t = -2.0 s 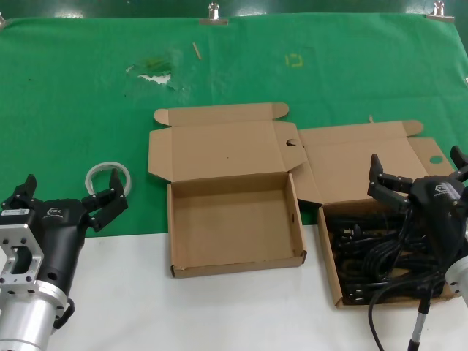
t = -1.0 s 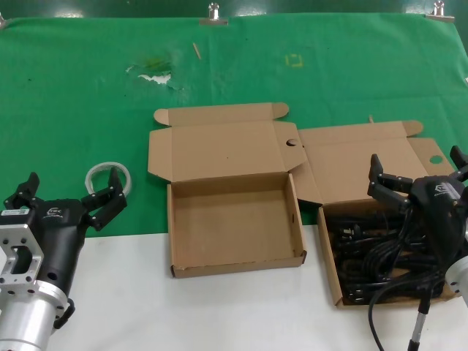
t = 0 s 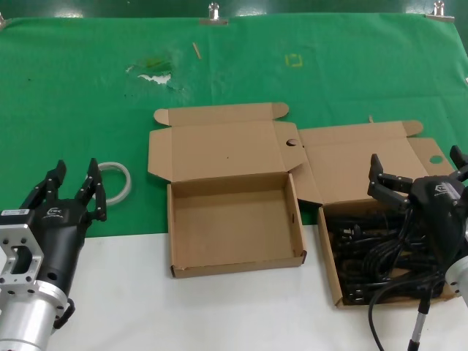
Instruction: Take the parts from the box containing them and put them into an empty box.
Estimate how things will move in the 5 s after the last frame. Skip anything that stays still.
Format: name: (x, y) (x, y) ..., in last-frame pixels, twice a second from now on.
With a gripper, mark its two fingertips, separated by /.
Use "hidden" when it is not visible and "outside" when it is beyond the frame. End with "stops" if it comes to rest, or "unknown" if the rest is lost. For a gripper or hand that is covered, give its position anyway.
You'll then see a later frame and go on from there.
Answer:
robot's left gripper: (61, 164)/(94, 162) (72, 161)/(84, 161) (75, 161)/(82, 160) stops
robot's right gripper: (375, 159)/(452, 150) (378, 157)/(448, 149) (375, 154)/(449, 145) (372, 161)/(448, 149) (383, 166)/(445, 120) (396, 220)/(403, 144) (446, 264)/(419, 196) (434, 265)/(396, 203) (431, 276)/(387, 220) (422, 271)/(382, 219) (410, 263)/(382, 227)

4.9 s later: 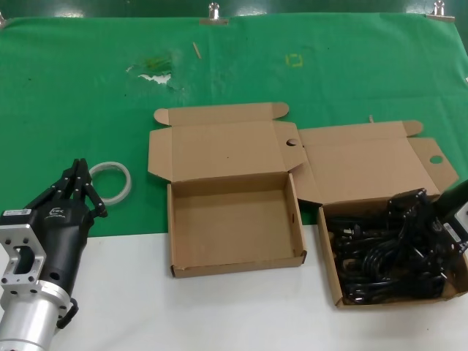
bundled black power cord: (399, 241) (396, 240) (395, 240) (390, 235) (369, 218) (334, 200) (297, 198) (260, 206) (244, 214) (245, 222) (245, 226)
robot's right gripper: (412, 265)/(382, 224) (402, 256)/(385, 233) (396, 250)/(389, 240) (394, 245)/(388, 236) (374, 222)/(369, 212) (333, 208)/(329, 197) (289, 200)/(285, 189) (251, 211)/(248, 201) (242, 224)/(238, 214) (243, 230)/(239, 220) (240, 235)/(237, 225)

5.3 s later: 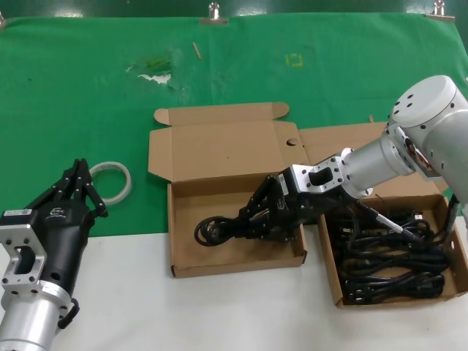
robot's left gripper: (77, 161)/(84, 161) (77, 161)/(84, 161) (77, 161)/(84, 161) (77, 161)/(84, 161) (75, 161)/(86, 161) (64, 164)/(97, 162) (50, 169)/(108, 165) (39, 174)/(116, 169) stops
robot's right gripper: (240, 235)/(238, 225) (243, 230)/(240, 220) (241, 230)/(236, 209) (236, 227)/(229, 184) (242, 234)/(231, 174) (237, 230)/(233, 164) (231, 212)/(247, 149) (246, 192)/(282, 139) (281, 176)/(335, 137) (335, 164)/(404, 143) (364, 160)/(438, 148)

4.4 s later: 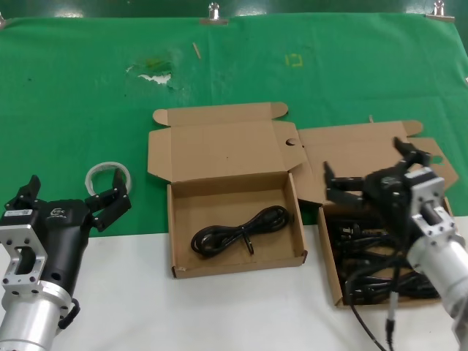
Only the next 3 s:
robot's right gripper: (327, 165)/(395, 142) (364, 160)/(438, 148) stops

